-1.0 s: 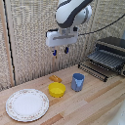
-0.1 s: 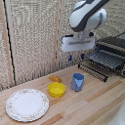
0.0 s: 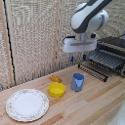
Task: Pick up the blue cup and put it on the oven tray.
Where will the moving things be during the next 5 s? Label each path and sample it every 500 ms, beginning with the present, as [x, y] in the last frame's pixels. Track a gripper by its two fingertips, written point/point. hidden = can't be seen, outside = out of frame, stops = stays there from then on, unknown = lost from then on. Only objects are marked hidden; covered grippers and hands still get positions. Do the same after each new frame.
blue cup: [78, 82] [78, 82] [78, 82] [78, 82] [77, 83] [79, 85] [78, 78] [75, 68] [73, 57] [75, 48] [84, 42]
gripper: [84, 59]/[73, 60] [92, 66]/[81, 67] [95, 75]/[84, 76] [92, 81]/[82, 82] [91, 82]/[83, 84] [87, 83]/[85, 84] [85, 80]/[85, 80] [83, 68]/[82, 68] [80, 59]/[79, 59] [81, 50]/[81, 50] [92, 43]/[91, 42]

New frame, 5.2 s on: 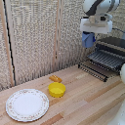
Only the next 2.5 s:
blue cup: [88, 39] [94, 40] [99, 44] [101, 50] [101, 53] [102, 53]
gripper: [94, 41]/[94, 41] [100, 41]/[100, 41] [108, 46]/[107, 46] [109, 53]/[108, 53] [109, 54]/[109, 54] [113, 49]/[108, 48]

